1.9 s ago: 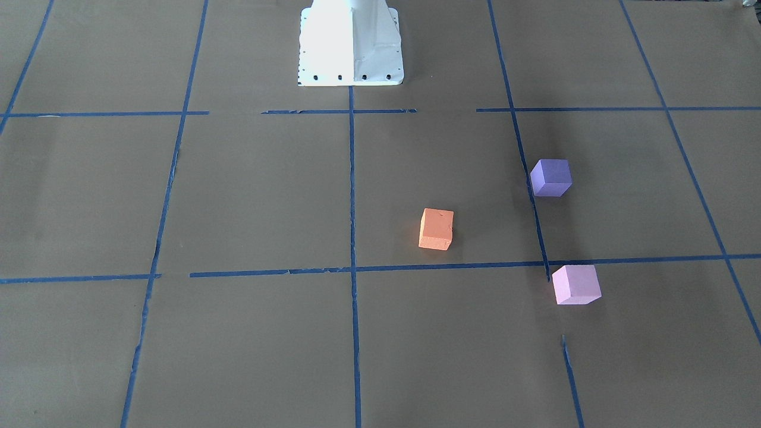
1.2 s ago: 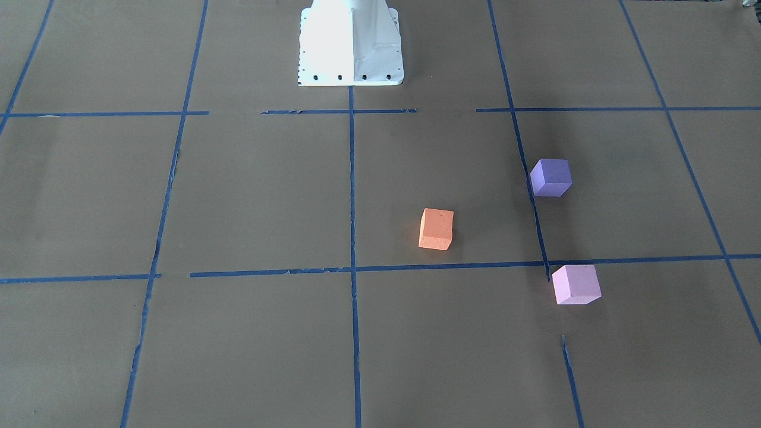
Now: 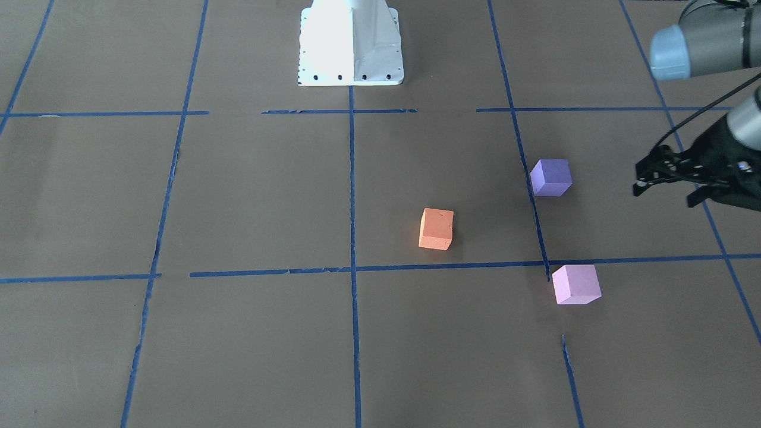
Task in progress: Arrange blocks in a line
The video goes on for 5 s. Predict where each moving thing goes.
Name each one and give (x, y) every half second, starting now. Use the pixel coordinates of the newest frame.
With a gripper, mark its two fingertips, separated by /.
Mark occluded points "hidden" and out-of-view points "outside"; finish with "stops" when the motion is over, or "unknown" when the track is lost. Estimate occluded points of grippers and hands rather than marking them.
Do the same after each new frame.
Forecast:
orange block: (436, 228) (436, 228) (436, 228) (436, 228) (436, 228) (436, 229) (435, 229) (433, 229) (465, 223) (508, 216) (545, 216)
robot's left gripper: (612, 204)/(562, 195) (531, 202)/(484, 196) (483, 214)/(438, 210) (470, 223)/(426, 220) (462, 226)/(419, 223) (458, 229)/(416, 226) (455, 230)/(416, 228) (442, 229)/(419, 228) (465, 218)/(440, 218) (526, 211)/(503, 214) (555, 213)/(532, 217)

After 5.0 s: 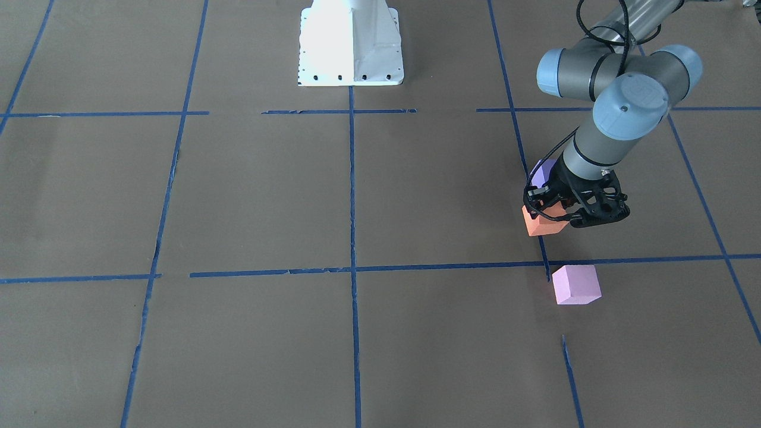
orange block: (545, 216) (551, 218) (559, 221) stops
robot's left gripper: (555, 213)/(532, 217) (564, 217)/(541, 220) (571, 220)/(549, 222) (580, 224)/(558, 226) (580, 225)/(558, 226) (576, 221)/(554, 223) (587, 219)/(547, 221) (593, 222)/(552, 224) (641, 230)/(595, 227) (750, 219)/(698, 216) outside

